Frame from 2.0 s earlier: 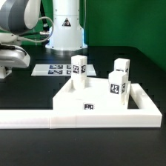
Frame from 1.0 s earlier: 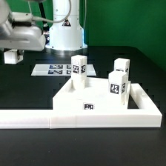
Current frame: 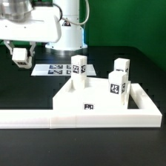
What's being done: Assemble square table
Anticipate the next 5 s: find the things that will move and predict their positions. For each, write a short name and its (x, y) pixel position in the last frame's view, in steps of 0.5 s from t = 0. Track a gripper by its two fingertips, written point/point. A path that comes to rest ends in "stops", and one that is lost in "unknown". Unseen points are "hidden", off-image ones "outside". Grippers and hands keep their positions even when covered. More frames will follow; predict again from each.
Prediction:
white table leg: (22, 58) (20, 57) (29, 58) (44, 59) (52, 57) (55, 56) (54, 55) (62, 59) (63, 61) (59, 64) (62, 67)
gripper: (17, 56)/(27, 56) (12, 53)/(23, 55) (25, 53)/(37, 54) (36, 54)/(49, 56) (44, 53)/(57, 55) (51, 48)/(65, 49) (48, 49)/(62, 50) (57, 53)/(71, 54) (55, 55)/(69, 56) (51, 58)/(65, 59) (55, 63)/(69, 64)

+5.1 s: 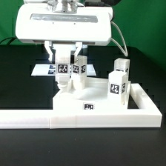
white table leg: (63, 68) (63, 70) (66, 76) (66, 77) (68, 76) (69, 76) (68, 77) (69, 79) (67, 81) stops
gripper: (56, 63)/(69, 64) (56, 64)/(69, 64) (59, 70)/(73, 71) (58, 71)/(72, 72) (61, 69)/(74, 70) (62, 71)/(76, 72) (60, 71)/(74, 72) (62, 75)/(75, 75) (60, 75)/(73, 76) (59, 75)/(73, 76) (53, 76)/(80, 77)

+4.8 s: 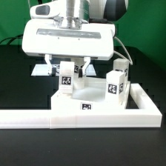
white table leg: (66, 81) (66, 81) (66, 81) (66, 81) (66, 81) (66, 81) (66, 81) (69, 81) (73, 82) (77, 82) (79, 83)
white table leg: (79, 72) (79, 72) (79, 72) (79, 72) (79, 72) (79, 72) (79, 72) (77, 72) (74, 72) (72, 73) (70, 73)
white table leg: (120, 75) (120, 75) (120, 75) (120, 75) (120, 75) (120, 75) (121, 75) (119, 74) (116, 73) (113, 73) (111, 72)
white table leg: (115, 89) (115, 89) (115, 89) (115, 89) (115, 89) (115, 89) (117, 89) (122, 87) (124, 86) (127, 85) (128, 85)
white square tabletop: (93, 95) (93, 95) (93, 95) (93, 95) (93, 95) (93, 95) (94, 95) (96, 95) (97, 95) stops
gripper: (55, 76)/(77, 77) (51, 76)/(80, 77) (47, 62)/(78, 63) (51, 68)/(81, 66) (50, 74)/(80, 72) (55, 74)/(75, 73) (58, 74)/(72, 73) (63, 74)/(76, 74) (69, 75)/(79, 75) (77, 75)/(83, 76) (74, 74)/(87, 77)

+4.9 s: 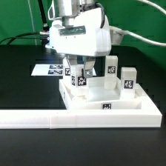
gripper: (75, 75)/(85, 77) (68, 75)/(92, 76) (66, 76)/(96, 75) (65, 76)/(95, 75) (68, 76)/(89, 75) (71, 76)/(84, 75) (73, 76)/(85, 76) (75, 76)/(83, 77) (73, 76)/(82, 78) (69, 76)/(92, 78) (68, 78)/(98, 78)

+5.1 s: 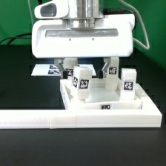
gripper: (67, 79)/(98, 78) (65, 79)/(95, 77) (73, 79)/(85, 78) (73, 79)/(86, 78) (73, 78)/(85, 79) (73, 78)/(82, 80) (71, 78)/(88, 80) (67, 78)/(95, 80) (66, 79)/(97, 79) (66, 80)/(96, 78) (72, 80)/(85, 79)

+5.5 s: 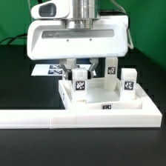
gripper: (71, 80)/(85, 79) (73, 79)/(85, 80) (76, 78)/(84, 81) (75, 78)/(89, 81) (69, 79)/(95, 81) (67, 79)/(98, 79) (66, 80)/(96, 78) (73, 80)/(87, 79) (73, 79)/(87, 79) (74, 79)/(86, 80) (76, 79)/(84, 80)

